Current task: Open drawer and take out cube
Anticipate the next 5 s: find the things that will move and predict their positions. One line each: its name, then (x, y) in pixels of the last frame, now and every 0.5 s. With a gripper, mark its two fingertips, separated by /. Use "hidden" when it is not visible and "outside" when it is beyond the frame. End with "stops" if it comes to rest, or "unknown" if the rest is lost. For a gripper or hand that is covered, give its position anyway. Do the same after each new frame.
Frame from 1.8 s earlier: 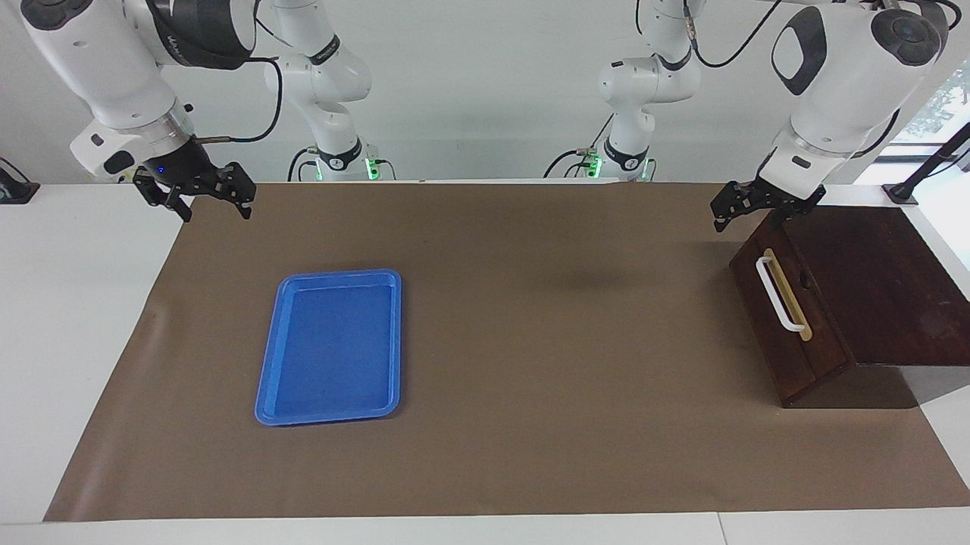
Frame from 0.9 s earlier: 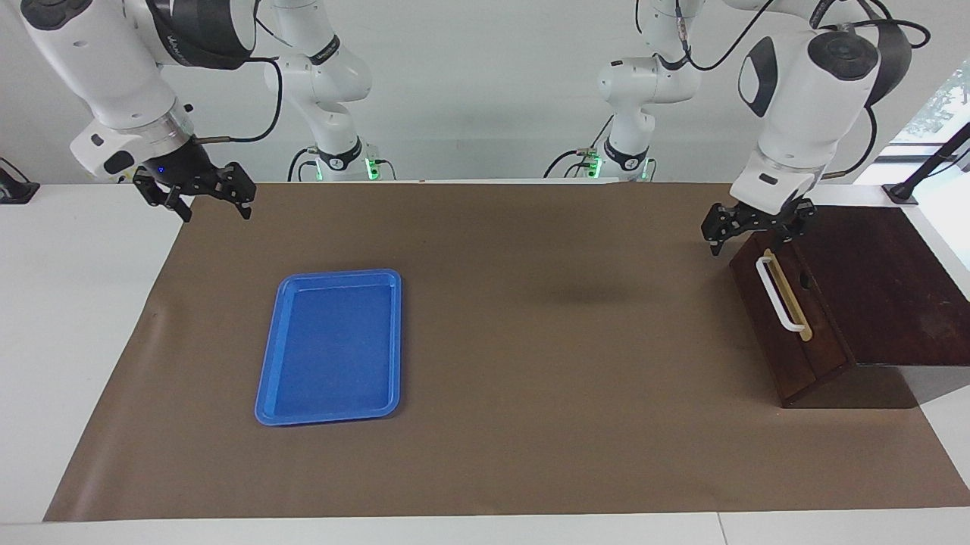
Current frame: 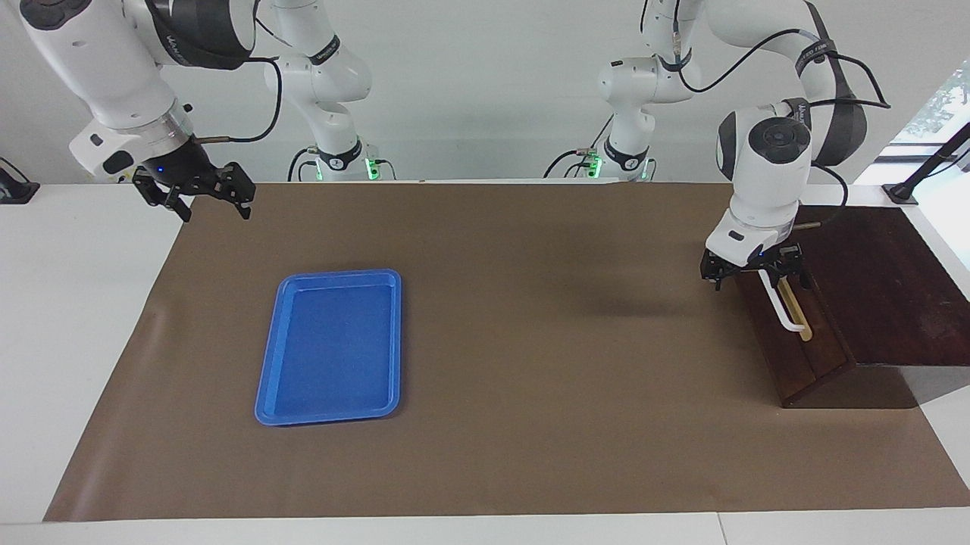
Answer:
wooden drawer with white handle: (843, 298) (843, 298) (833, 299) (806, 300) (778, 299) stops
yellow cube: hidden hidden hidden (780, 279) (752, 278) stops
robot's left gripper: (720, 290)/(771, 287) (731, 298)/(780, 294) (726, 300)/(774, 298) (682, 305)/(730, 302) (655, 302)/(701, 299) (654, 296)/(701, 292) (674, 283)/(717, 264) (760, 282)/(770, 245) (773, 287)/(766, 249) (771, 290)/(755, 253) (762, 293)/(745, 258)
robot's right gripper: (190, 217)/(245, 215) (188, 217)/(244, 215) (188, 217)/(244, 215) (189, 217)/(244, 215) (190, 217)/(245, 215) (190, 217)/(245, 215) (190, 217)/(245, 215) (190, 217)/(245, 215) (191, 217)/(246, 215) (217, 219)/(266, 223) (306, 224)/(336, 244)

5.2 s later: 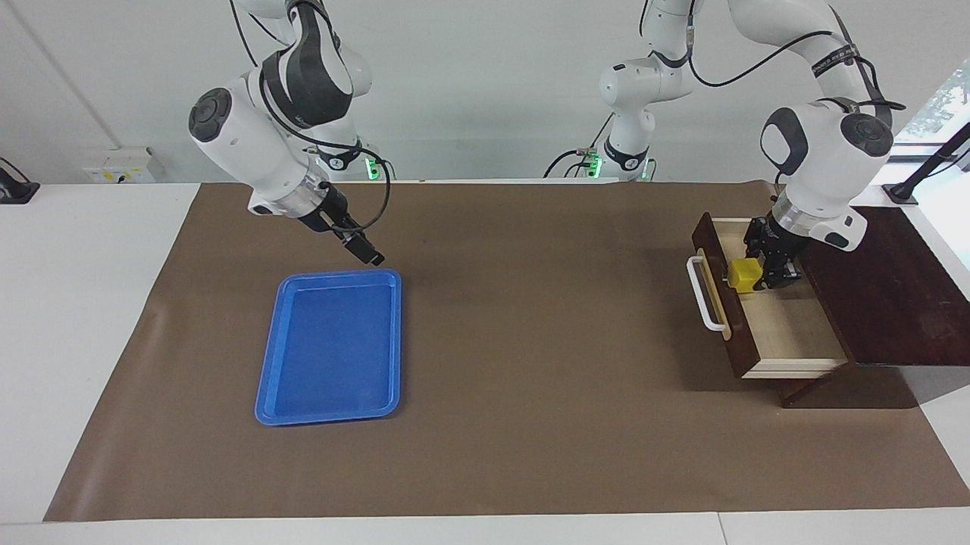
yellow cube: (744, 274) (739, 250) (639, 247) (547, 232) (532, 238) stops
robot's left gripper: (758, 288)/(746, 267) (768, 262)/(754, 239) (647, 259)/(635, 237) (560, 245)/(550, 225) (548, 252)/(538, 233) stops
robot's right gripper: (355, 233)/(376, 260) (429, 247)/(438, 281) (470, 237)/(479, 271) (495, 242)/(505, 276) (504, 234)/(516, 268) (509, 230)/(522, 263) (512, 229)/(525, 262) (520, 224)/(535, 257) (521, 225)/(535, 258) (525, 232)/(535, 256) (526, 236)/(534, 256)

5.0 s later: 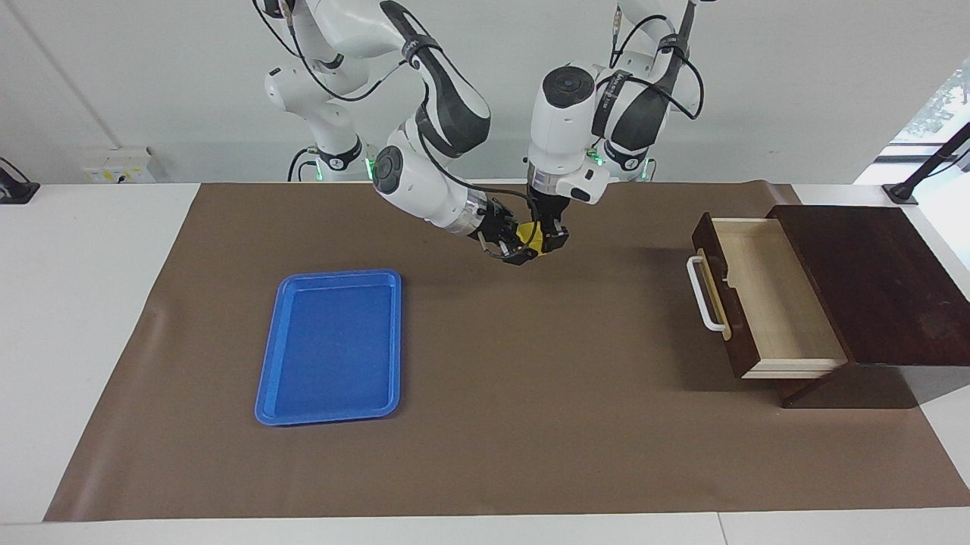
wooden drawer with white handle: (771, 298) (771, 298) (771, 298) (771, 298) (784, 297) (834, 297) (843, 297) stops
yellow cube: (530, 238) (491, 262) (451, 287) (412, 312) (361, 336) (364, 321) (365, 312) (365, 304) stops
robot's left gripper: (546, 252)/(536, 233) (561, 260)/(549, 232) (654, 290)/(640, 252) (721, 304)/(709, 267) (752, 302)/(743, 266) (788, 295)/(779, 259) (743, 278)/(746, 242) (714, 245)/(744, 219) (692, 228)/(736, 217) (695, 218)/(741, 211) (690, 218)/(736, 212)
robot's right gripper: (526, 236)/(534, 256) (526, 237)/(534, 257) (502, 256)/(506, 277) (395, 314)/(391, 338) (355, 332)/(351, 355) (365, 315)/(363, 337) (366, 296)/(366, 316) (366, 295)/(365, 315) (365, 291)/(363, 317) (360, 283)/(359, 317) (321, 266)/(333, 297)

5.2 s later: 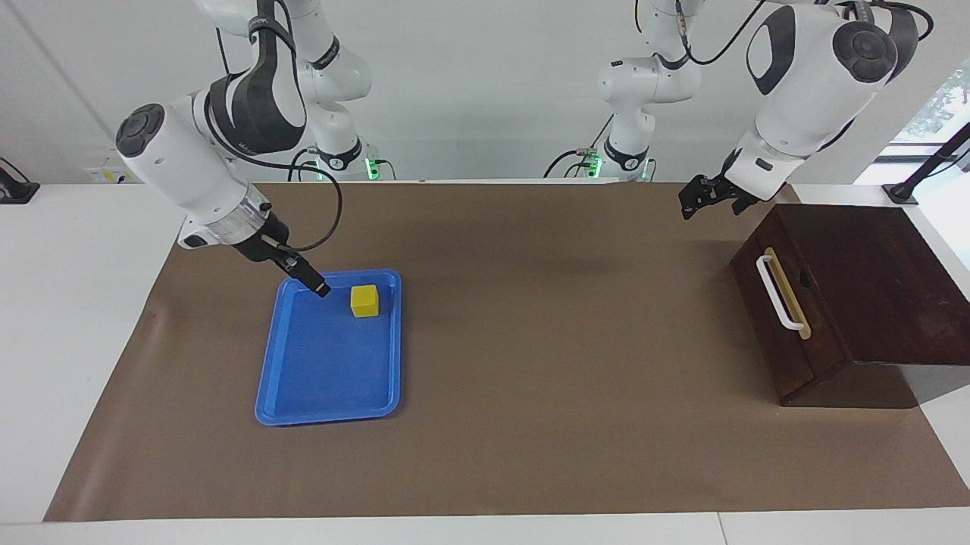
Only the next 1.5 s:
robot's right gripper: (298, 271)/(325, 292) (242, 248)/(289, 251) (200, 197)/(256, 194) (204, 207)/(260, 203)

